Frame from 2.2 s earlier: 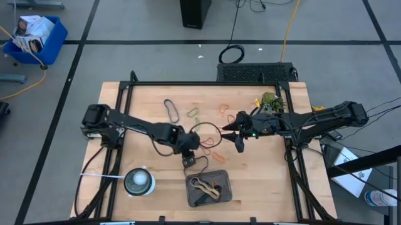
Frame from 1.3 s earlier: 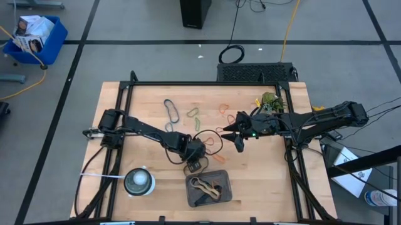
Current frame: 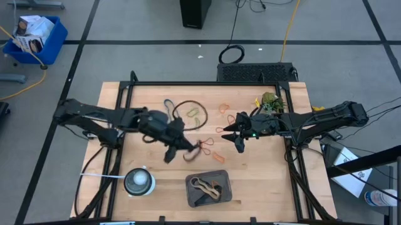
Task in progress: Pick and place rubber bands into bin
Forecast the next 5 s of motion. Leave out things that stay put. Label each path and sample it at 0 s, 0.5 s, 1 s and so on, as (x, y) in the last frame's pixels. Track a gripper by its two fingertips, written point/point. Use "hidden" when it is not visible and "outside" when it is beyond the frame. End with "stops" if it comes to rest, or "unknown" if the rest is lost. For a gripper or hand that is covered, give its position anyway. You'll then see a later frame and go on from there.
black rubber band: (192, 152) (195, 168) (198, 185) (198, 192) stops
robot's left gripper: (194, 149)/(194, 149) (196, 178)/(196, 178) (204, 188)/(204, 188) (205, 191)/(205, 193) (206, 180)/(204, 187) (182, 143)/(178, 151) (165, 128)/(163, 136) (153, 124)/(150, 133) (145, 123)/(143, 130) stops
robot's right gripper: (222, 136)/(223, 130) (222, 136)/(223, 130) (222, 136)/(223, 130) (223, 137)/(225, 130) (223, 137)/(225, 130) (227, 131)/(230, 124) (219, 146)/(221, 139) (217, 153)/(218, 144) (217, 158)/(218, 151) (218, 157)/(219, 151) (218, 161)/(218, 156)

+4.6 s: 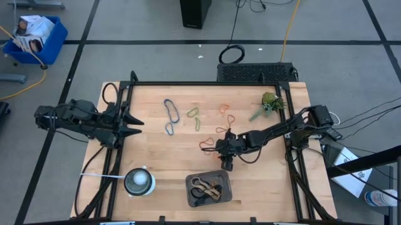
robot's right gripper: (218, 157)/(219, 151) (218, 161)/(219, 156) (223, 159)/(223, 157) (224, 154)/(224, 154) (221, 144)/(221, 144) (220, 152)/(221, 146) (223, 154)/(223, 146) (223, 162)/(222, 155) (222, 164)/(222, 158) (222, 159)/(222, 159) (220, 146)/(220, 146)

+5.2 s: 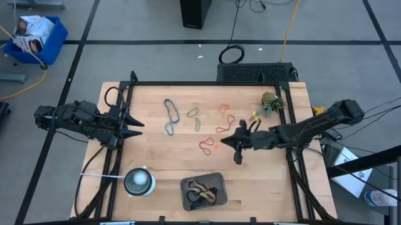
orange rubber band: (219, 146) (207, 166) (208, 184) (210, 192) stops
robot's right gripper: (221, 140)/(221, 140) (211, 163)/(211, 163) (210, 186)/(210, 186) (211, 192)/(211, 189) (211, 187)/(210, 179) (209, 155)/(209, 148) (206, 140)/(206, 133) (203, 143)/(203, 137) (203, 144)/(203, 138) (204, 145)/(204, 142) (204, 141)/(204, 141)

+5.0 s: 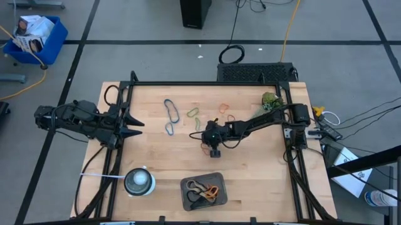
red rubber band: (207, 146) (204, 161) (202, 176) (200, 189) stops
robot's left gripper: (146, 126)/(143, 133) (146, 126)/(143, 133) (146, 126)/(143, 133) (146, 126)/(143, 133) (146, 126)/(143, 133) (144, 126)/(141, 133) (128, 118)/(125, 126) stops
robot's right gripper: (204, 141)/(204, 141) (202, 133)/(202, 133) (202, 159)/(202, 159) (203, 186)/(203, 186) (206, 190)/(206, 188) (208, 175)/(206, 167) (218, 134)/(218, 128) (229, 137)/(229, 131) (229, 132)/(229, 126) (225, 134)/(226, 124) (224, 133)/(225, 124)

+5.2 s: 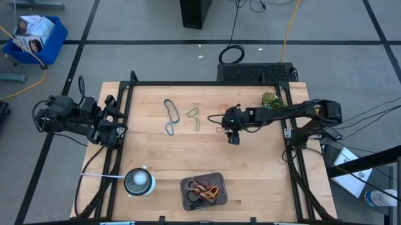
red rubber band: (226, 124) (226, 124) (225, 125) (224, 126) (215, 136) (206, 162) (202, 183) (201, 186) (201, 188) stops
robot's right gripper: (224, 133)/(225, 124) (224, 136)/(225, 128) (227, 132)/(227, 130) (224, 130)/(224, 130) (214, 128)/(214, 128) (208, 162)/(208, 162) (204, 186)/(204, 186) (207, 191)/(207, 191) (207, 191)/(207, 190) (209, 196)/(208, 190) (215, 186)/(213, 177)

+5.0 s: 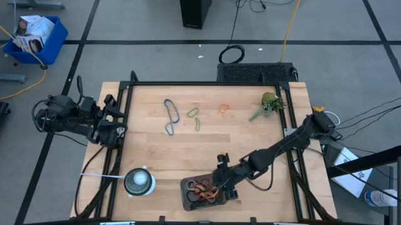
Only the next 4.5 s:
small blue rubber band: (169, 129) (169, 129) (169, 129) (169, 129) hidden hidden hidden hidden hidden (182, 151)
robot's left gripper: (128, 117)/(125, 125) (139, 116)/(138, 124) (165, 126)/(165, 133) (171, 127)/(171, 133) (170, 129)/(172, 134) (171, 132)/(174, 136) (172, 133)/(172, 134) (173, 134)/(173, 134) (178, 133)/(178, 133) (188, 168)/(188, 168)
robot's right gripper: (215, 186)/(213, 177) (222, 154)/(223, 146) (224, 141)/(225, 134) stops

